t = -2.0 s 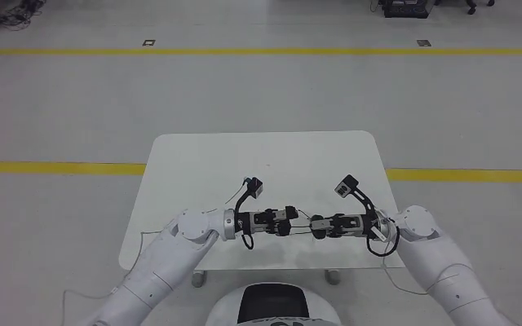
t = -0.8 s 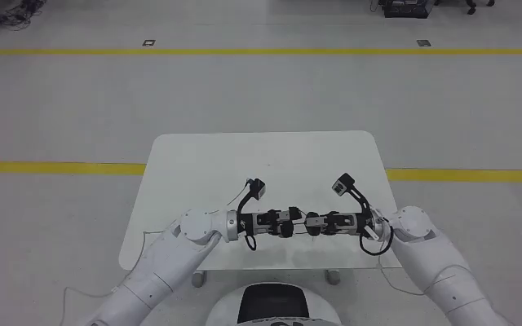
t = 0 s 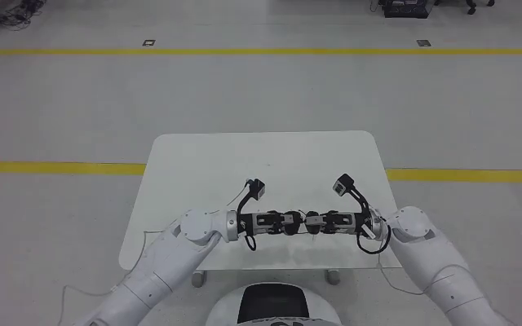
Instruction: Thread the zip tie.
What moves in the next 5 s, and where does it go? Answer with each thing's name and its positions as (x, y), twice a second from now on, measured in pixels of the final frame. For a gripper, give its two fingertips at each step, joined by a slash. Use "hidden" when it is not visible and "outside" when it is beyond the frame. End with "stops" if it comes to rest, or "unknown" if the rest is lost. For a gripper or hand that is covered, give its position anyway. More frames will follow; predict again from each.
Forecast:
black zip tie: (297, 223) (295, 222) (294, 222) (294, 222) (294, 222) (293, 222) (284, 218) (272, 212) (262, 208) stops
robot's left gripper: (299, 222)/(301, 218) (300, 223)/(301, 220) (299, 222)/(301, 219) (299, 221)/(300, 220) (300, 221)/(300, 221) (300, 222)/(300, 221) (296, 220)/(296, 220) (281, 206)/(281, 206) (270, 203)/(270, 203) stops
robot's right gripper: (304, 221)/(304, 221) (302, 221)/(302, 221) (300, 222)/(300, 222) (300, 222)/(300, 222) (300, 223)/(300, 223) (301, 222)/(300, 223) (310, 214)/(305, 229) (311, 214)/(305, 229) (311, 213)/(310, 223) (306, 223)/(325, 211) (306, 233)/(327, 208)

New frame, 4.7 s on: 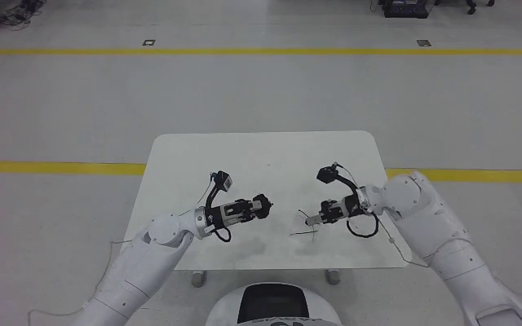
robot's right gripper: (305, 224)/(324, 211) (306, 235)/(327, 206) (304, 239)/(324, 208) (305, 246)/(317, 207) (302, 247)/(313, 208) (302, 246)/(311, 208) (302, 230)/(303, 224) (302, 232)/(303, 227) (300, 237)/(304, 223) (302, 232)/(303, 226) (299, 234)/(302, 221)

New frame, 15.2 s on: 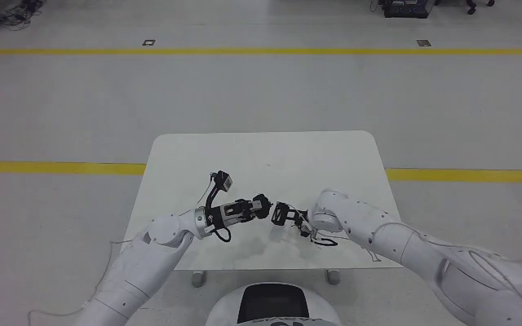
black zip tie: (260, 207) (260, 207) (260, 207) (260, 207) (260, 207) (260, 207) (260, 207) (268, 212) (276, 210) stops
black zip tie: (303, 226) (301, 223) (300, 219) (295, 212) (297, 209) (300, 206) (308, 208) (312, 202) (307, 204) (306, 202) (305, 200)
robot's left gripper: (270, 203)/(270, 203) (270, 203)/(270, 203) (270, 203)/(270, 203) (270, 203)/(270, 203) (270, 203)/(270, 203) (270, 203)/(270, 203) (270, 203)/(270, 203) (277, 207)/(277, 207) (284, 205)/(284, 205) stops
robot's right gripper: (300, 228)/(300, 227) (298, 224)/(298, 224) (295, 220)/(295, 220) (290, 211)/(290, 211) (297, 212)/(297, 212) (300, 204)/(300, 203) (310, 205)/(310, 205) (314, 199)/(315, 199) (308, 201)/(309, 201) (308, 198)/(308, 198) (307, 197)/(307, 197)

